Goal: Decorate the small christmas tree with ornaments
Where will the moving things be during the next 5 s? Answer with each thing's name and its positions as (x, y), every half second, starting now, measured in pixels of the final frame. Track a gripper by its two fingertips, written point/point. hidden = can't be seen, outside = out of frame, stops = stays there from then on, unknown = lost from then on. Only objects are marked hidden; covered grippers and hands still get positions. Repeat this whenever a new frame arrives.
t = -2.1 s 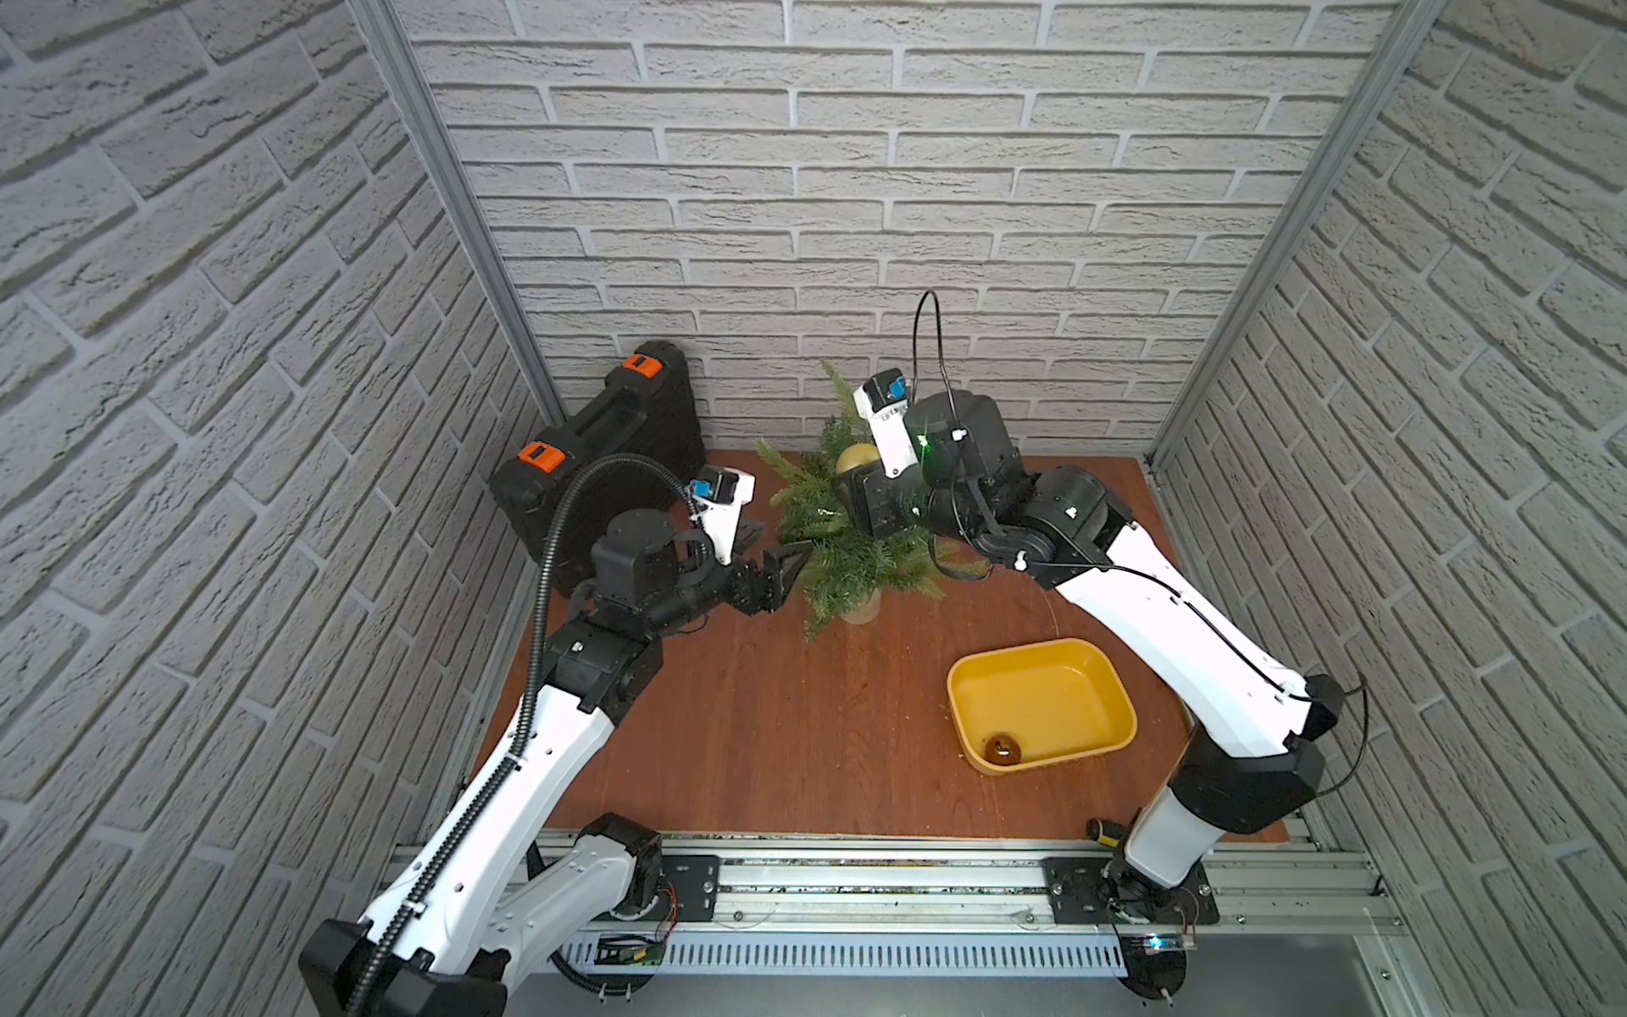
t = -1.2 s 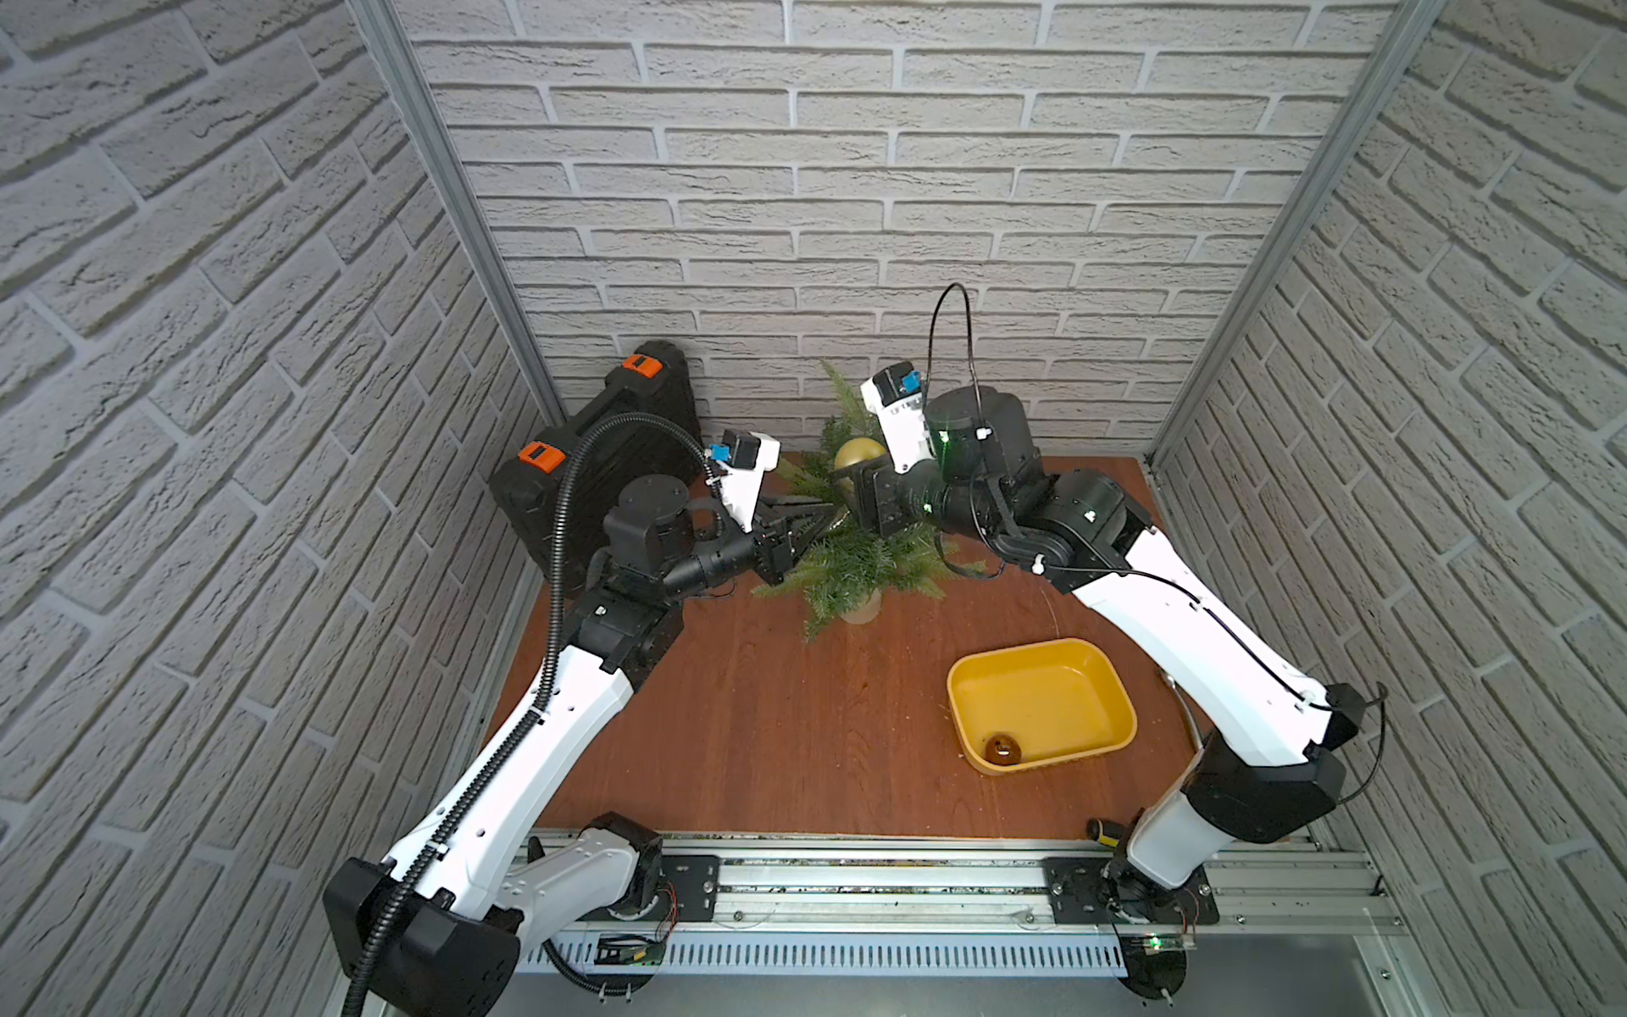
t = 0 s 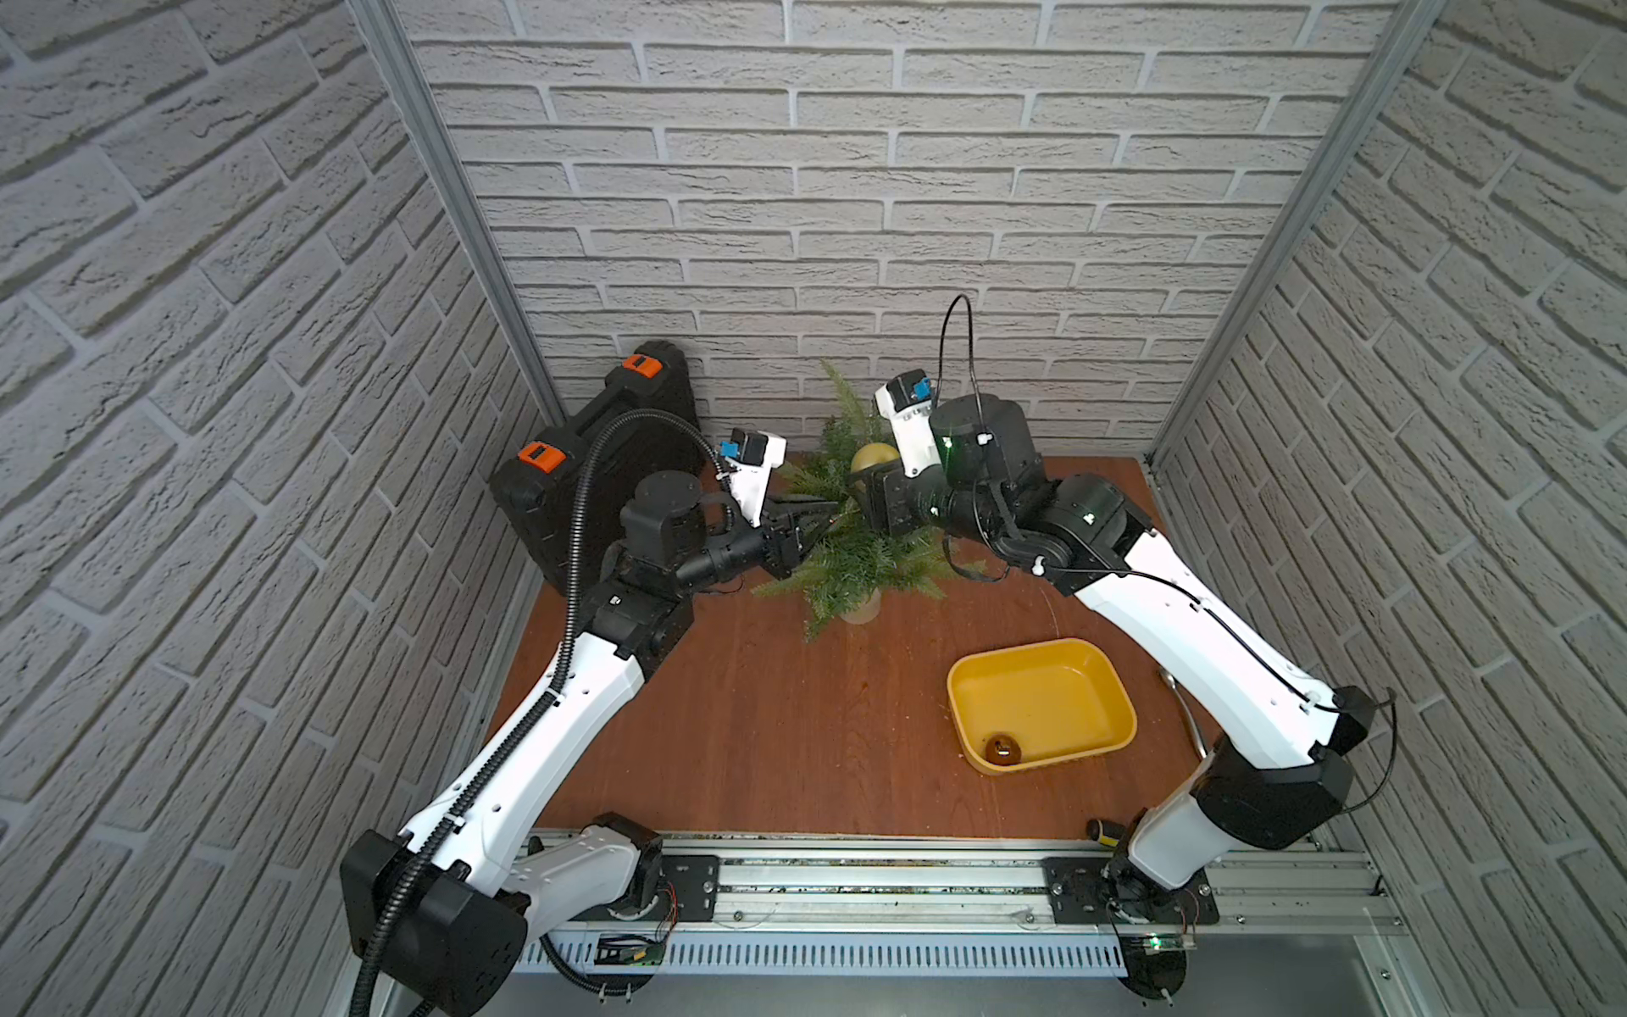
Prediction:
large gold ball ornament: (875, 465) (882, 468) (880, 468) (869, 496) (859, 524) (849, 552) stops
small bronze ball ornament: (1002, 750) (1002, 750) (1002, 750) (1002, 750) (1002, 750) (1002, 750) hidden hidden (1004, 753) (1011, 733) (1017, 715)
robot's left gripper: (828, 504)/(840, 512) (823, 506)/(841, 518) (837, 511)/(839, 511) (837, 499)/(838, 499) (838, 493)/(839, 494) (802, 498)/(824, 508) (748, 544)/(783, 559) (726, 573)/(763, 591) stops
robot's right gripper: (852, 478)/(891, 465) (856, 480)/(895, 467) (855, 481)/(894, 468) (853, 493)/(894, 481) (868, 497)/(916, 482) (906, 534)/(955, 519) (1003, 654)/(1053, 647) (1003, 752)/(1049, 746) (986, 759)/(1027, 753) (995, 739)/(1030, 737) (996, 705)/(1034, 705)

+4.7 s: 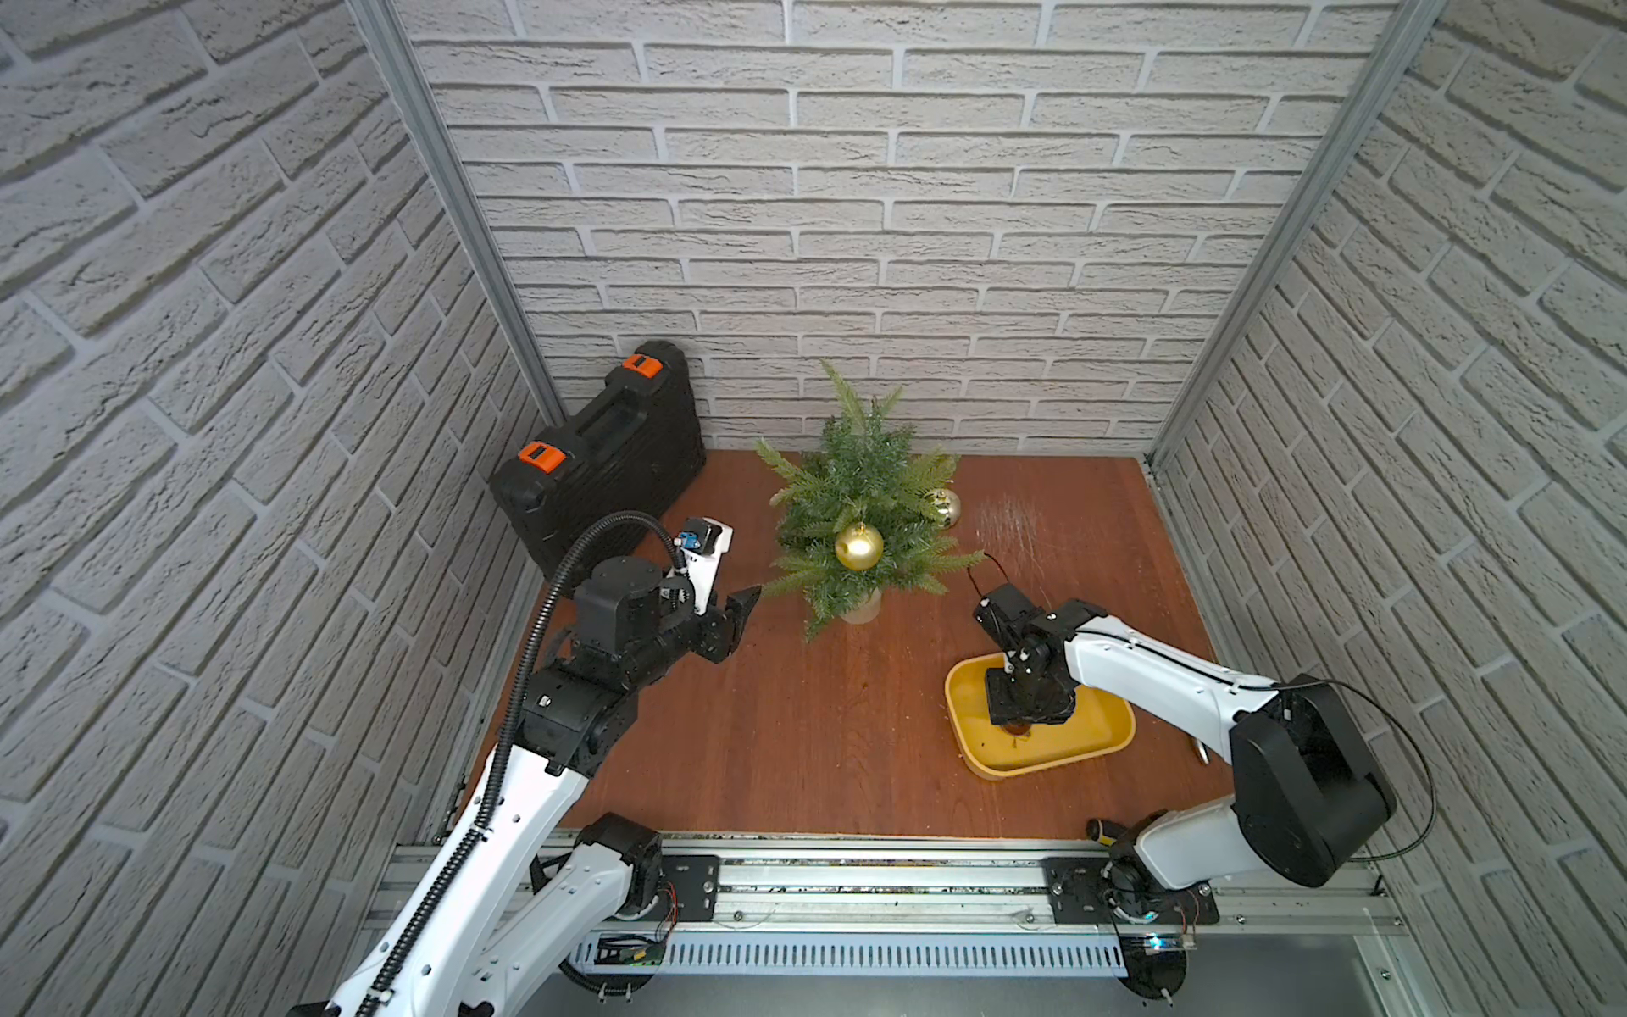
robot's right gripper: (996, 719)/(1031, 718) (1002, 703)/(1042, 702) (1004, 706)/(1045, 705) (1016, 700)/(1054, 701) (1022, 702)/(1054, 702) (1034, 667)/(1067, 670) (997, 627)/(1029, 625) (966, 589)/(998, 585) (993, 555)/(1028, 554) (980, 539)/(1013, 540) (969, 533)/(1001, 535)

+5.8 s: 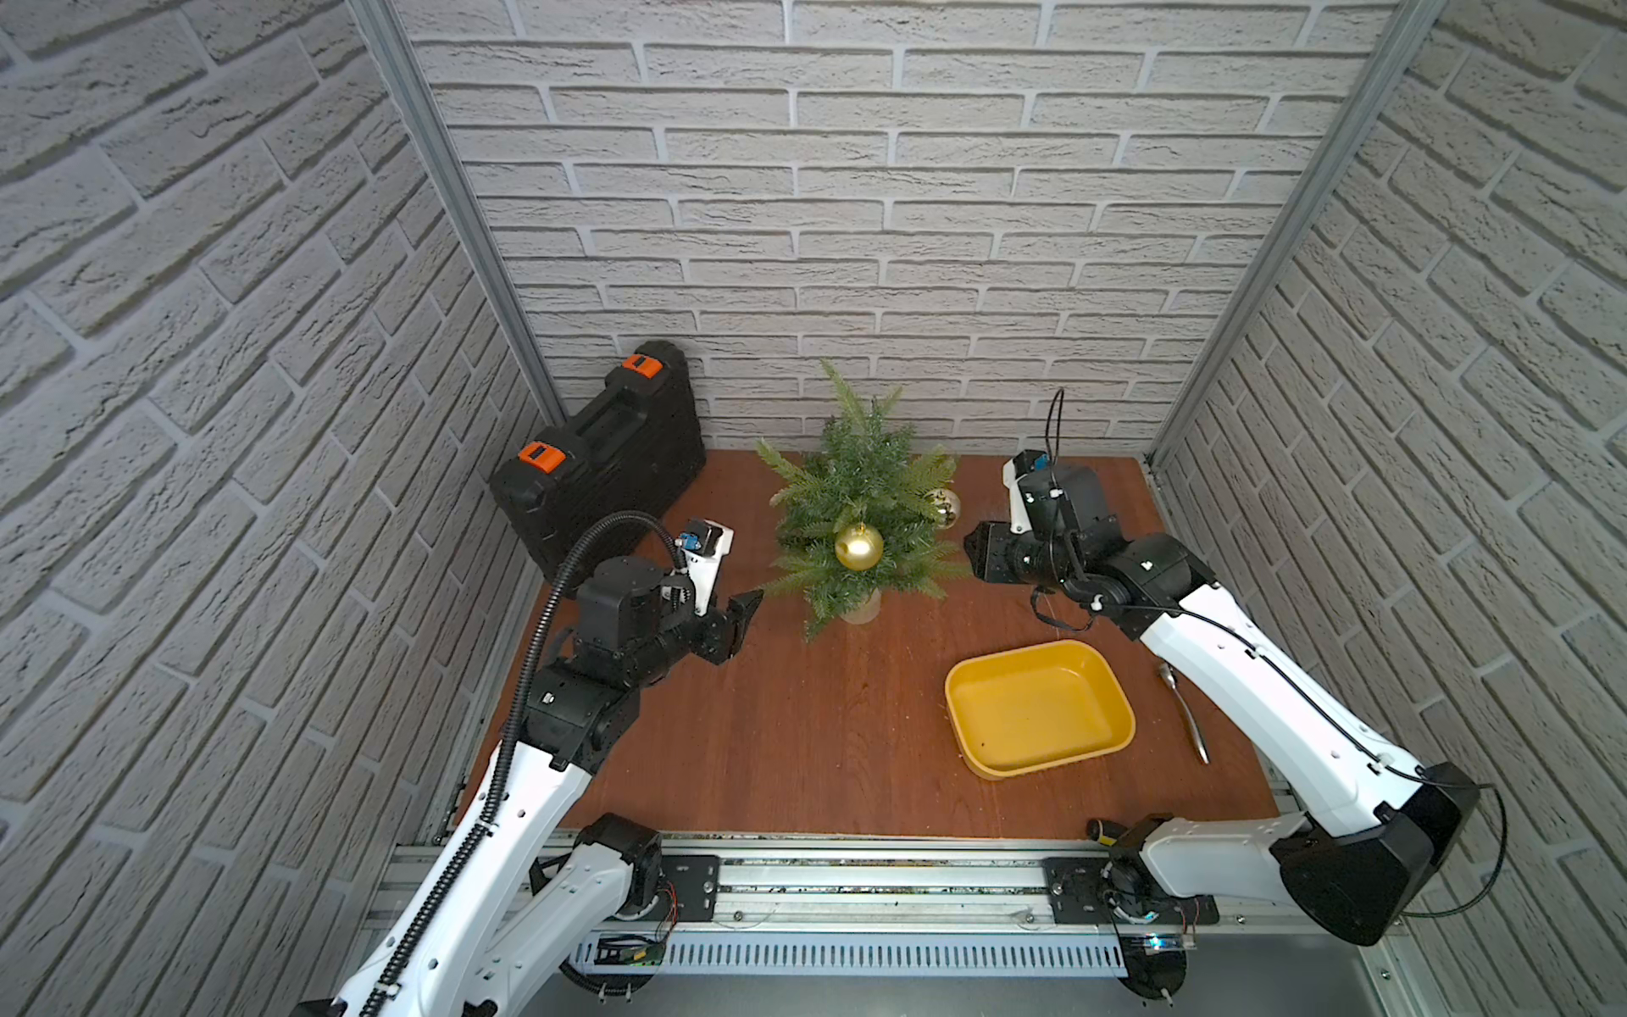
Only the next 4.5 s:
small bronze ball ornament: hidden hidden hidden hidden (958, 620) (962, 612) (965, 602) (962, 607) (967, 588) (967, 589)
robot's left gripper: (722, 575)/(760, 594) (722, 575)/(761, 594) (722, 575)/(761, 594) (721, 575)/(760, 594) (721, 575)/(760, 594) (719, 574)/(759, 592) (651, 602)/(720, 601) (599, 629)/(664, 619) (610, 607)/(672, 600) (619, 598)/(678, 593)
robot's right gripper: (969, 542)/(1001, 544) (968, 547)/(1000, 548) (964, 543)/(995, 545) (965, 540)/(995, 545) (964, 555)/(999, 560) (1005, 550)/(1047, 558) (1049, 583)/(1119, 597) (1047, 611)/(1111, 616) (1053, 599)/(1114, 606) (1025, 591)/(1082, 589)

